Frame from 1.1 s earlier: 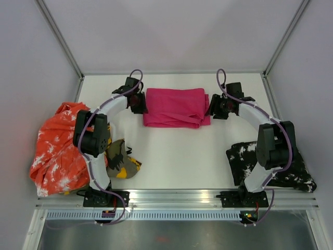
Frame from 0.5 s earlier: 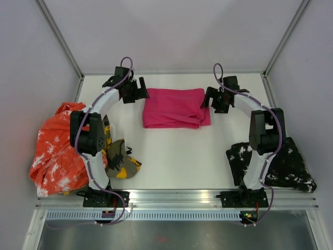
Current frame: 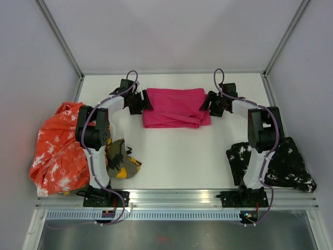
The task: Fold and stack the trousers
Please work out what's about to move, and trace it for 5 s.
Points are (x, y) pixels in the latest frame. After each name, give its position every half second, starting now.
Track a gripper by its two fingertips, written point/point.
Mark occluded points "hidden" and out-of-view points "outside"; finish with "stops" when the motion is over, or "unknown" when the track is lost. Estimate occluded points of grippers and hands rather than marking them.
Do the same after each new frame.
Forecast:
pink folded trousers: (176, 108) (180, 109) (209, 113) (240, 132) (265, 147) (274, 156) (273, 161) (271, 165) stops
robot's left gripper: (142, 113)/(153, 109) (151, 114)/(151, 114) (175, 117)/(175, 117) (212, 140)/(212, 140) (233, 151)/(233, 151) (241, 160)/(241, 160) (235, 166)/(238, 167) (223, 160)/(237, 167) (190, 116)/(204, 118) (129, 82)/(145, 79) (108, 104)/(127, 104)
robot's right gripper: (200, 110)/(208, 114) (203, 114)/(203, 114) (234, 107)/(234, 107) (282, 131)/(282, 131) (306, 146)/(306, 146) (312, 157)/(312, 157) (313, 158)/(323, 163) (299, 121)/(314, 126) (254, 96)/(275, 97) (206, 76)/(221, 75) (212, 94)/(227, 93)

